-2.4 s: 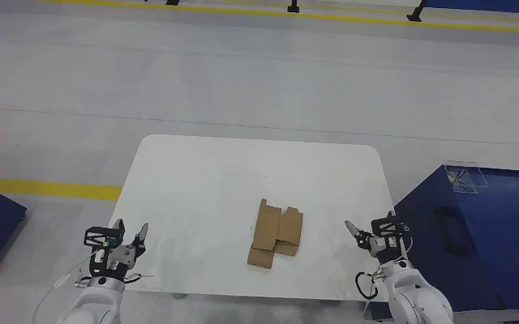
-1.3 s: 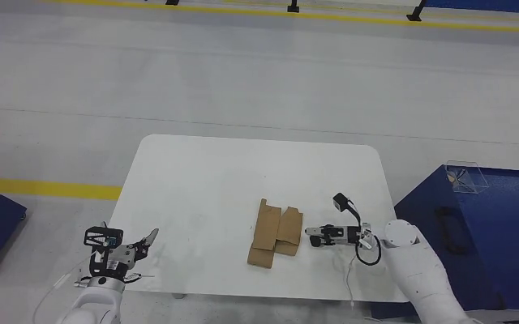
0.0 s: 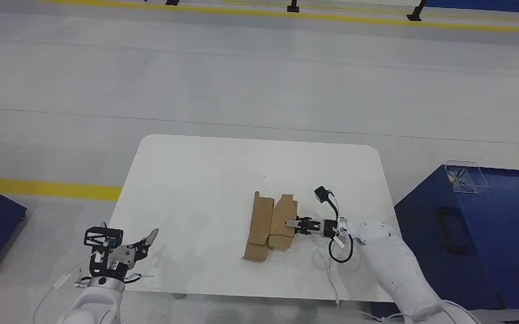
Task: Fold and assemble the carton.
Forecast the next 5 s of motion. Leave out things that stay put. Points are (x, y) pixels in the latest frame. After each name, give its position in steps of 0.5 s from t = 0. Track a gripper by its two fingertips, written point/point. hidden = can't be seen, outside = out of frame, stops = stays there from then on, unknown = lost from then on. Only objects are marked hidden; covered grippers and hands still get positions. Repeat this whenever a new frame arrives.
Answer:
brown cardboard carton: (270, 225) (268, 210) (288, 224) (288, 226) (329, 201) (299, 182) (329, 153) (326, 168) (287, 204) (305, 195) (351, 127)
robot's right gripper: (284, 222)/(285, 222) (292, 211)/(291, 211) (315, 229)/(315, 229) (315, 229)/(315, 229) (366, 211)/(365, 211) (317, 191)/(317, 192) (312, 171)/(312, 172) (372, 190)/(370, 190) (297, 232)/(296, 231) (308, 221)/(308, 220) (391, 142)/(392, 141)

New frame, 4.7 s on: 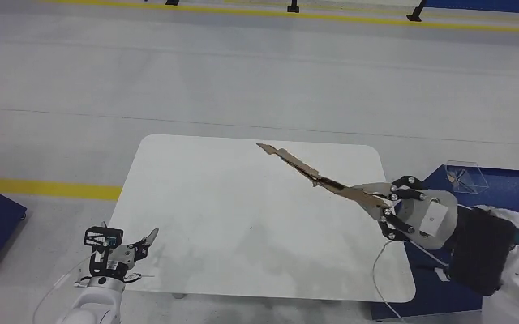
brown cardboard carton: (324, 181) (347, 131) (313, 172) (291, 211) (287, 235) (288, 247) (305, 216) (294, 195) (307, 192) (296, 215) (286, 239)
robot's left gripper: (107, 224)/(160, 231) (107, 224)/(160, 231) (107, 224)/(160, 231) (107, 224)/(160, 231) (107, 224)/(160, 231) (107, 224)/(160, 231) (107, 224)/(160, 231) (107, 224)/(160, 231) (107, 224)/(160, 231) (107, 224)/(160, 231) (119, 227)/(167, 236)
robot's right gripper: (348, 191)/(348, 190) (394, 144)/(395, 143) (324, 202)/(324, 202) (380, 178)/(381, 178) (332, 253)/(332, 251) (311, 266)/(311, 264) (352, 221)/(351, 221) (299, 217)/(299, 217) (363, 194)/(362, 195) (315, 256)/(315, 256) (309, 253)/(309, 253)

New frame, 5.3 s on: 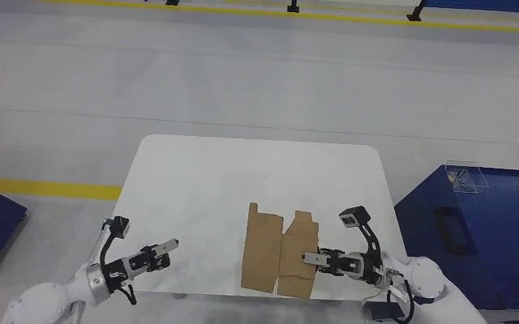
brown cardboard carton: (280, 253) (267, 267) (255, 282) (248, 288) (246, 262) (259, 241) (269, 244) (275, 244) (282, 240) (279, 250) (261, 288)
robot's left gripper: (170, 252)/(177, 241) (213, 276)/(208, 273) (228, 283)/(227, 283) (225, 289)/(225, 289) (224, 273)/(224, 273) (233, 239)/(232, 239) (242, 247)/(241, 246) (246, 253)/(245, 252) (241, 241)/(228, 238) (188, 217)/(136, 216) (237, 242)/(195, 243)
robot's right gripper: (301, 257)/(301, 256) (273, 279)/(273, 279) (273, 288)/(273, 288) (276, 289)/(271, 287) (310, 263)/(286, 250) (331, 271)/(299, 237) (306, 295)/(282, 246) (278, 291)/(268, 265) (281, 266)/(281, 266) (290, 259)/(289, 259) (274, 306)/(274, 305)

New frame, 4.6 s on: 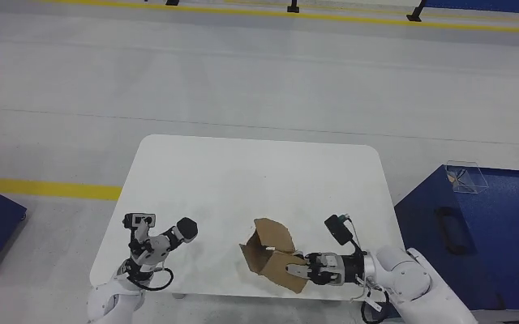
brown cardboard carton: (276, 256) (257, 296) (268, 297) (268, 297) (268, 293) (269, 283) (269, 272) (267, 273) (266, 274) (262, 273) (257, 264)
robot's left gripper: (195, 221)/(143, 221) (249, 249)/(211, 245) (266, 270)/(240, 252) (266, 269)/(239, 252) (259, 262)/(229, 248) (223, 253)/(243, 268) (219, 258)/(250, 268) (221, 260)/(254, 267) (241, 263)/(253, 265) (251, 266)/(251, 266) (254, 255)/(254, 255)
robot's right gripper: (285, 268)/(285, 268) (272, 310)/(272, 310) (275, 301)/(275, 300) (275, 301)/(275, 301) (274, 300)/(275, 299) (289, 280)/(289, 280) (281, 272)/(281, 272) (277, 273)/(277, 272) (276, 274)/(276, 274) (278, 275)/(276, 270) (289, 269)/(283, 258)

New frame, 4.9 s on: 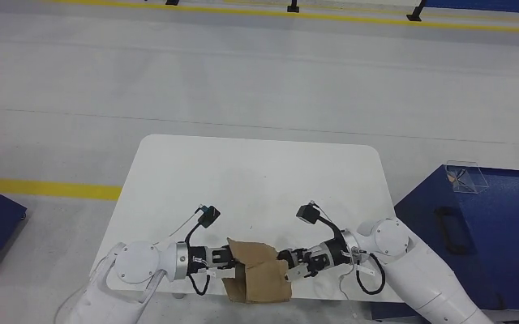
brown cardboard carton: (258, 272) (251, 230) (251, 211) (260, 213) (262, 214) (262, 214) (262, 214) (267, 219) (271, 224) (274, 227) (274, 227)
robot's left gripper: (254, 255)/(254, 255) (255, 237)/(255, 236) (254, 221)/(254, 220) (266, 224)/(266, 224) (268, 227)/(268, 226) (266, 226)/(266, 226) (266, 226)/(266, 226) (268, 226)/(268, 226) (275, 235)/(275, 235) (278, 240)/(278, 240) (273, 228)/(272, 228)
robot's right gripper: (288, 278)/(280, 265) (309, 227)/(312, 220) (307, 218)/(318, 210) (303, 215)/(326, 205) (287, 228)/(312, 218) (288, 223)/(309, 215) (291, 228)/(311, 216) (288, 230)/(309, 217) (292, 220)/(313, 212) (290, 218)/(312, 210) (313, 206)/(329, 198)

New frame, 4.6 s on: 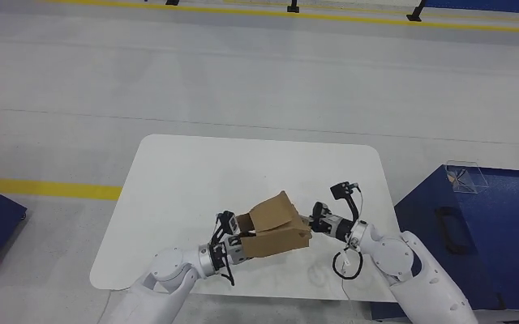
brown cardboard carton: (274, 228) (274, 227) (274, 227) (273, 226) (271, 222) (267, 217) (262, 214) (265, 218) (270, 222) (273, 225) (265, 218)
robot's left gripper: (276, 235)/(276, 235) (274, 230)/(274, 229) (277, 234)/(277, 234) (278, 236)/(278, 236) (276, 234)/(276, 234) (268, 222)/(268, 222) (269, 223)/(269, 222) (272, 226)/(272, 226) (277, 233)/(277, 233) (275, 231)/(275, 231) (269, 224)/(269, 224)
robot's right gripper: (292, 217)/(314, 209) (315, 207)/(330, 198) (298, 218)/(316, 207) (287, 224)/(308, 213) (288, 220)/(308, 209) (312, 213)/(330, 204) (293, 223)/(315, 210) (289, 223)/(311, 211) (293, 218)/(313, 206) (294, 212)/(315, 202) (306, 223)/(328, 211)

